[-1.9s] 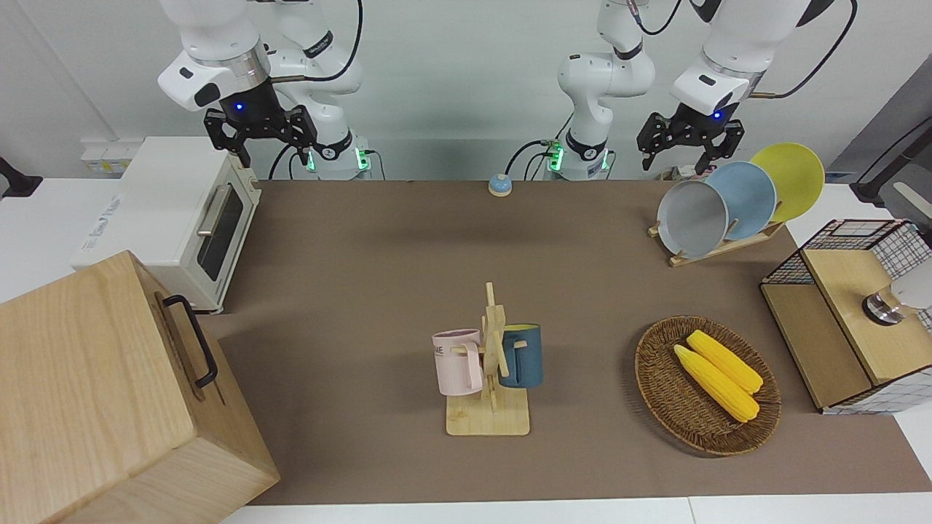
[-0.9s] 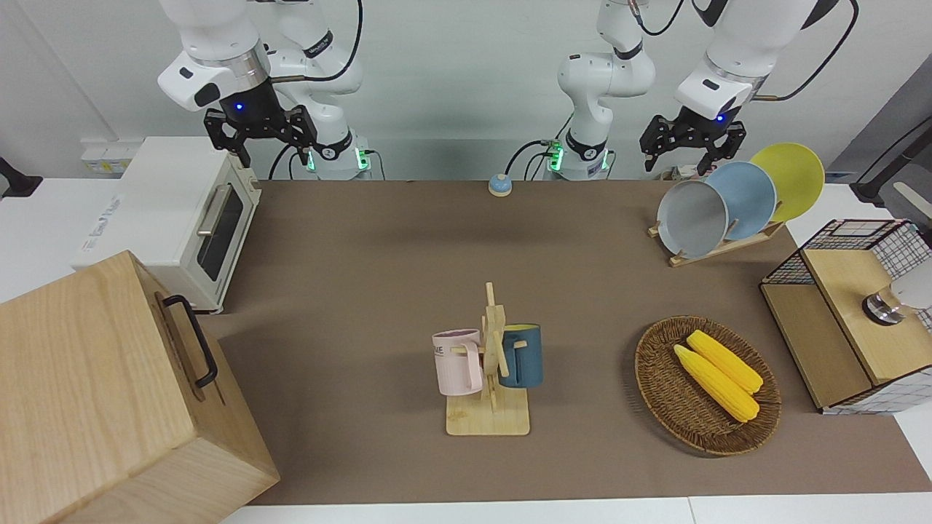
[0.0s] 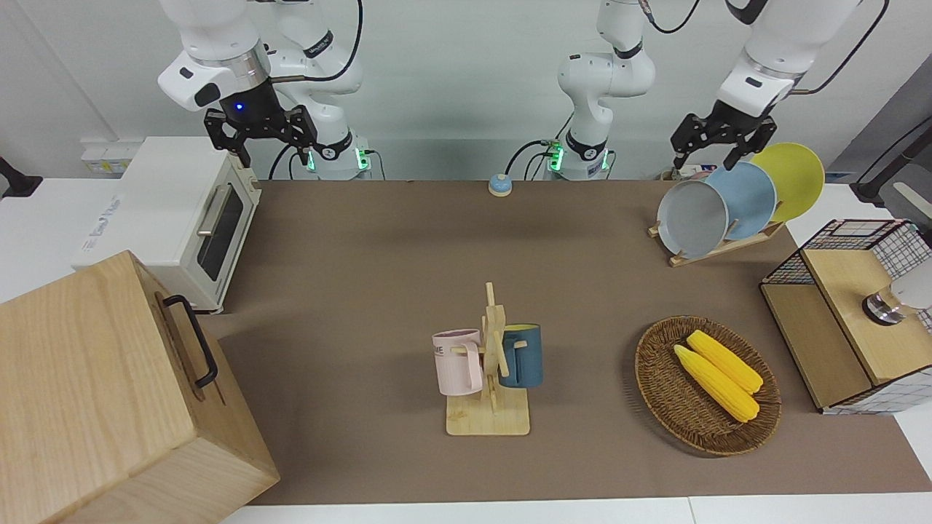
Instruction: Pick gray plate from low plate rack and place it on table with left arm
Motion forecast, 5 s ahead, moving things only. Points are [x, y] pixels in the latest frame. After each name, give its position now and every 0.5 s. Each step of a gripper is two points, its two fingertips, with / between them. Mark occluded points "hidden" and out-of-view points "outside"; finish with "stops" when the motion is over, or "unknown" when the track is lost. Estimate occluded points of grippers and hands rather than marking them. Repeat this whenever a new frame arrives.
right gripper: [677, 167]/[727, 169] [722, 163]/[769, 159] [728, 167]/[772, 161] [714, 180]/[756, 175] [703, 192]/[744, 186] [695, 201]/[735, 194] [689, 209]/[728, 203] [693, 212]/[724, 202] [700, 211]/[706, 208] [703, 210]/[709, 207] [708, 199]/[714, 196]

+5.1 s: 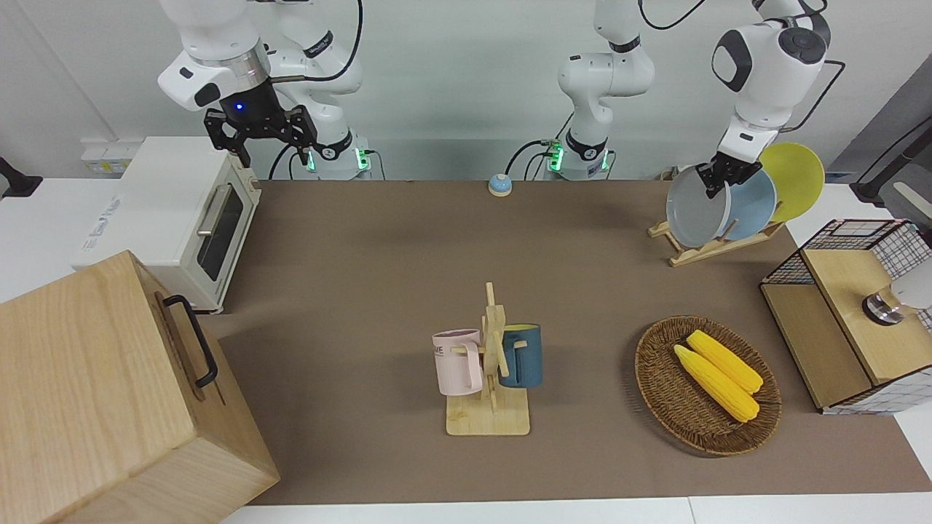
gray plate: [698, 205] [706, 191] [699, 180] [688, 169] [653, 168] [628, 183] [608, 201] [597, 212] [592, 215] stops
right gripper: [709, 198]/[715, 195] [718, 181]/[723, 178] [711, 169]/[716, 168] [701, 159]/[706, 160] [667, 158]/[670, 162] [643, 175]/[646, 179] [621, 195]/[624, 199] [610, 206]/[613, 210] [605, 210]/[608, 214] [601, 213]/[604, 217] [596, 212]/[609, 222]

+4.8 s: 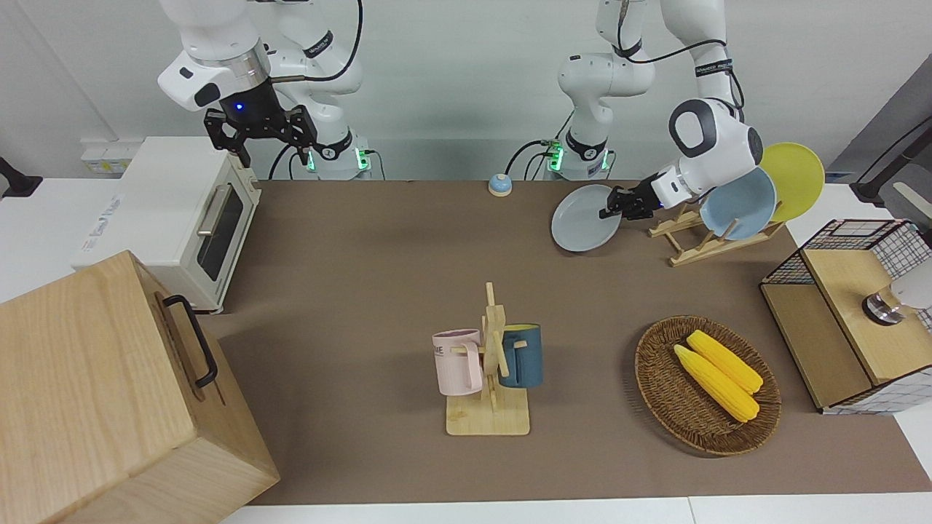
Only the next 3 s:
right gripper: [599, 214]/[601, 218] [593, 210]/[621, 227] [603, 214]/[632, 231] [629, 218]/[663, 233] [648, 217]/[689, 227] [676, 196]/[723, 203] [684, 170]/[734, 176]

